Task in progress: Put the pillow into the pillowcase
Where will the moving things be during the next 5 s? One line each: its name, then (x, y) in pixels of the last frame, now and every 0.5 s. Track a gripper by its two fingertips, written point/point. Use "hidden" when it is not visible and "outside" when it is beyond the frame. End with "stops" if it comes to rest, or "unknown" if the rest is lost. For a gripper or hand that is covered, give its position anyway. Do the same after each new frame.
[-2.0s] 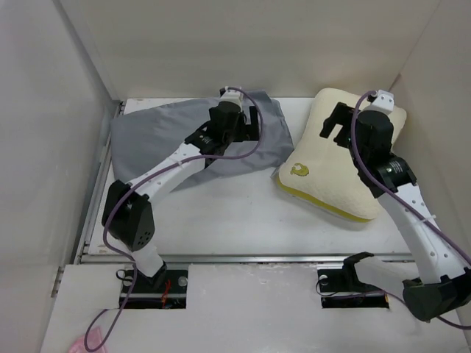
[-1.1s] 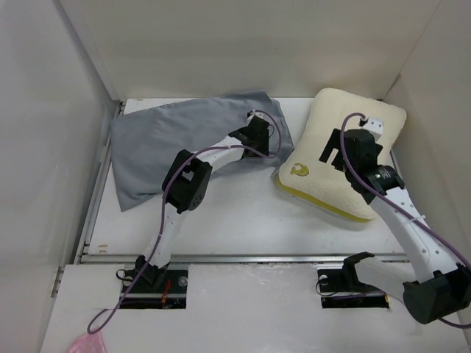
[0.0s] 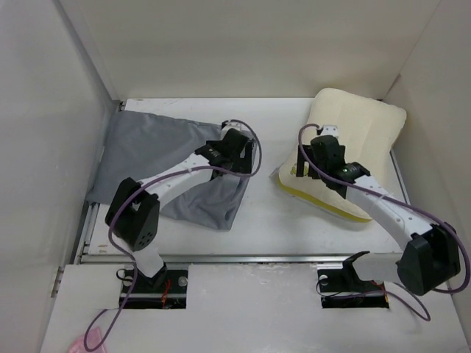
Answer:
cream pillow with yellow edge: (343, 153) (343, 153) (343, 153) (343, 152) (335, 157) (334, 160) (336, 162) (332, 163) (310, 161) (297, 147) (294, 144)
robot's left gripper: (218, 166)/(244, 167) (217, 190)/(239, 195) (215, 189)/(217, 189) (222, 175)/(223, 175) (221, 171)/(230, 172) (220, 175)/(242, 181) (228, 178)/(248, 186) (235, 169)/(236, 170) (238, 152)/(239, 152) (242, 166)/(244, 166) (238, 164)/(239, 164)
robot's right gripper: (301, 167)/(327, 168) (309, 168)/(334, 172) (309, 171)/(334, 175) (316, 177)/(316, 177) (312, 166)/(312, 166) (314, 173)/(314, 173) (318, 175)/(318, 175) (317, 179)/(317, 179) (280, 179)/(280, 179) (258, 141)/(258, 141) (247, 144)/(270, 147)

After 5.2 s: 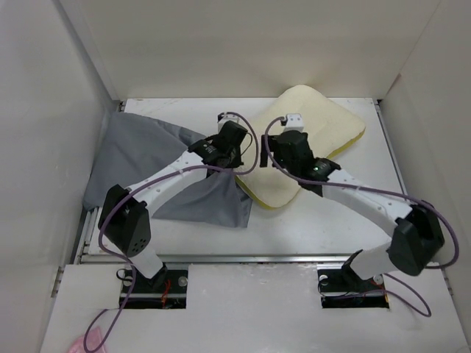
cream pillow with yellow edge: (294, 145) (295, 145) (297, 149) (298, 158) (294, 154) (290, 136) (287, 128) (282, 121) (281, 131) (293, 145) (297, 145)
grey pillowcase: (165, 171) (164, 171) (163, 168) (162, 166) (162, 166) (162, 158) (167, 149) (173, 140) (172, 147) (170, 158) (174, 156)
robot's left gripper: (234, 160)/(235, 160) (225, 160)/(227, 160) (214, 145)/(215, 145) (211, 141)/(213, 140) (244, 149)/(245, 149) (241, 163)/(242, 163) (249, 158)/(251, 158) (237, 162)/(238, 162) (238, 160)/(239, 160) (204, 128)/(205, 128) (218, 136)/(220, 136)
robot's right gripper: (262, 154)/(286, 152) (252, 166)/(257, 163) (279, 164)/(279, 164) (281, 187)/(281, 187) (251, 163)/(251, 163) (253, 135)/(253, 135) (246, 121)/(246, 121) (255, 114)/(255, 114) (237, 125)/(237, 125) (267, 164)/(267, 164) (271, 161)/(271, 161)

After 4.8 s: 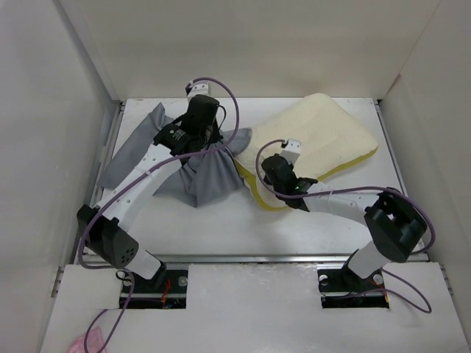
cream pillow with yellow edge: (302, 150) (291, 139) (292, 136) (295, 137) (295, 137) (293, 142) (292, 175) (290, 199) (284, 194) (287, 200) (289, 204)
grey pillowcase: (174, 159) (174, 152) (172, 152) (172, 153) (172, 153) (170, 153) (170, 153) (170, 153) (168, 152) (172, 150) (174, 149)
robot's left gripper: (213, 131)/(214, 131) (239, 149)/(240, 149) (198, 150)/(226, 146) (210, 124)/(236, 123) (224, 124)/(233, 124) (228, 123)/(229, 123) (247, 145)/(248, 145) (235, 134)/(244, 136) (241, 129)/(242, 129) (273, 121)/(274, 121) (276, 122)/(278, 122)
robot's right gripper: (271, 168)/(271, 168) (252, 134)/(252, 134) (241, 130)/(261, 139) (273, 125)/(296, 125) (248, 122)/(267, 116) (255, 131)/(255, 131) (267, 165)/(267, 165) (263, 171)/(283, 162) (259, 158)/(259, 158) (259, 165)/(259, 165) (264, 167)/(264, 167)

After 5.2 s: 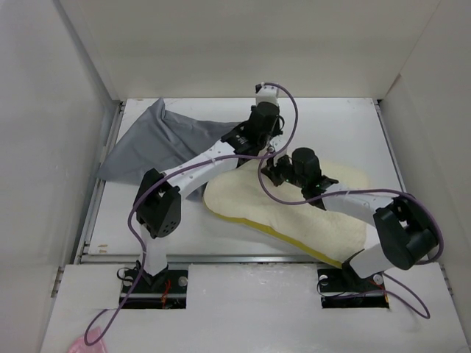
cream pillow with yellow edge: (289, 204) (324, 182) (309, 187) (317, 176) (330, 164) (313, 183) (305, 192) (303, 194) (301, 191) (298, 186) (286, 168)
grey pillowcase: (174, 149) (205, 139) (246, 124) (251, 121) (258, 118) (240, 135) (232, 144) (231, 147) (231, 145) (230, 142) (224, 133)
robot's left gripper: (276, 121)/(277, 121) (252, 130)/(254, 130) (262, 136)/(263, 137) (241, 158)/(242, 158) (263, 156)/(264, 156) (277, 129)/(279, 129) (250, 124)/(277, 129) (208, 175)/(236, 173) (215, 192)/(241, 192) (222, 183)/(239, 184) (245, 161)/(246, 161)
robot's right gripper: (264, 166)/(264, 166) (298, 143)/(298, 143) (291, 141)/(291, 141) (312, 121)/(312, 121) (305, 121)/(305, 121) (284, 132)/(284, 132) (277, 134)/(299, 143) (257, 184)/(278, 171) (261, 189)/(262, 188) (268, 168)/(268, 168) (265, 139)/(265, 139)

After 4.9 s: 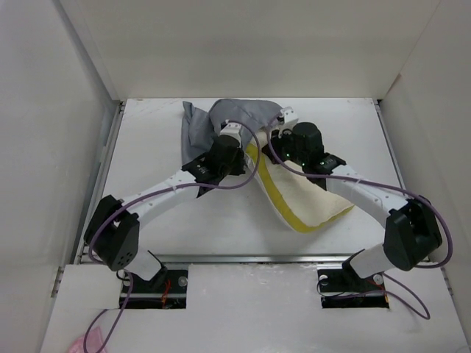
cream pillow with yellow edge: (288, 171) (274, 151) (275, 159) (275, 168) (275, 168) (273, 164) (268, 154) (263, 145) (259, 142) (262, 153) (264, 163)
grey pillowcase: (224, 134) (219, 132) (216, 132) (225, 132) (225, 132) (223, 130) (217, 126) (212, 122) (212, 120) (219, 127) (226, 133)
robot's left gripper: (242, 162)/(244, 162) (270, 181)/(271, 181) (237, 188)/(264, 197) (221, 137)/(251, 138) (227, 149)/(250, 154) (231, 144)/(232, 144) (225, 142)/(226, 143) (259, 140)/(261, 140) (277, 154)/(279, 155) (263, 172)/(264, 172) (229, 189)/(255, 193)
robot's right gripper: (264, 147)/(264, 147) (259, 124)/(259, 124) (251, 130)/(264, 126) (267, 142)/(288, 137) (263, 171)/(283, 163) (251, 180)/(269, 168) (247, 165)/(247, 165) (263, 126)/(263, 126) (261, 113)/(261, 113) (258, 117)/(259, 117) (257, 154)/(277, 153)

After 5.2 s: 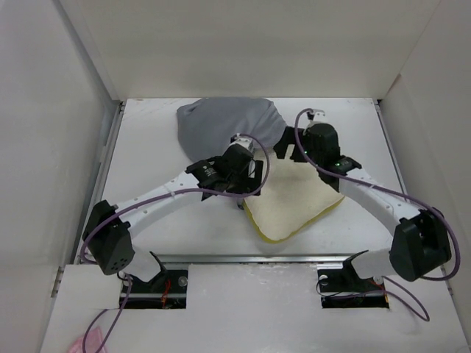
cream pillow with yellow edge: (265, 168) (261, 164) (233, 160) (228, 159) (228, 154) (227, 150) (237, 145) (248, 143) (241, 154) (248, 154) (261, 154)
grey pillowcase: (230, 136) (232, 128) (234, 121) (235, 120) (232, 118) (229, 116) (240, 118) (256, 123) (255, 130) (258, 129) (264, 126)
robot's left gripper: (231, 184)/(259, 189) (238, 177)/(256, 179) (208, 139)/(234, 139) (241, 165)/(266, 176) (249, 170)/(251, 171) (248, 155)/(250, 155) (253, 136)/(256, 136) (248, 142)/(273, 146) (230, 158)/(258, 163) (198, 178)/(204, 177) (237, 187)/(263, 191)
robot's right gripper: (275, 147)/(297, 149) (291, 160)/(309, 165) (253, 178)/(269, 176) (292, 155)/(311, 159) (285, 165)/(303, 169) (269, 144)/(277, 145) (275, 154)/(275, 154) (287, 176)/(287, 176) (277, 186)/(296, 182) (257, 186)/(276, 177) (269, 164)/(292, 158)

